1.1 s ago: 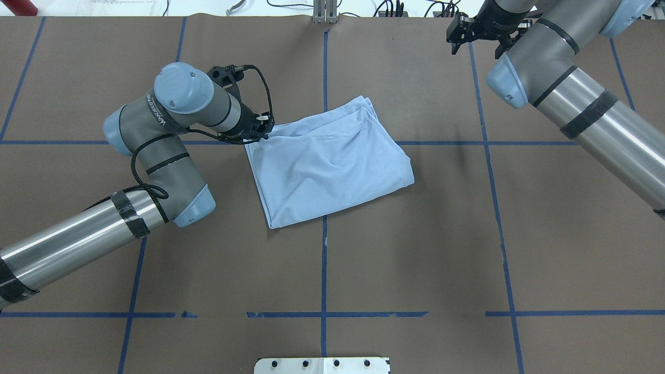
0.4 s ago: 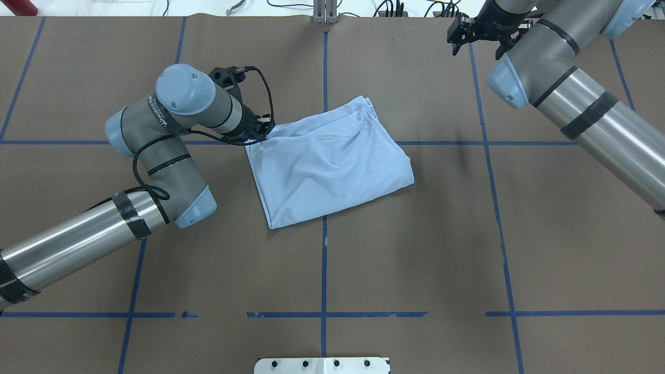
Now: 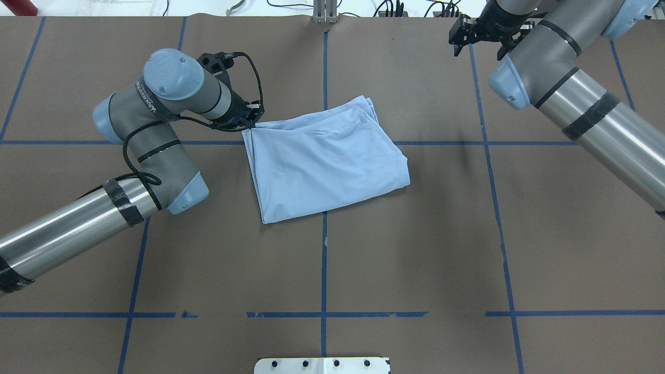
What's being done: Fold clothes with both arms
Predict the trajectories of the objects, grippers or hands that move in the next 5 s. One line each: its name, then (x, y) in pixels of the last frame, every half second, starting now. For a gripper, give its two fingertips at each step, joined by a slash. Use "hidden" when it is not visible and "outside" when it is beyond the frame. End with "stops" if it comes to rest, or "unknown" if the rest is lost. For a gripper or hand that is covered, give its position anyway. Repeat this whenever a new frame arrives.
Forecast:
light blue folded shirt: (324, 160) (313, 154) stops
robot's left gripper: (252, 124)/(252, 124) (239, 109)/(239, 109) (202, 91)/(224, 87) (83, 62)/(120, 65) outside outside outside outside outside stops
robot's right gripper: (457, 54)/(496, 58) (459, 55)/(498, 58) (478, 51)/(518, 55) (581, 57)/(621, 59) outside outside outside outside outside outside outside

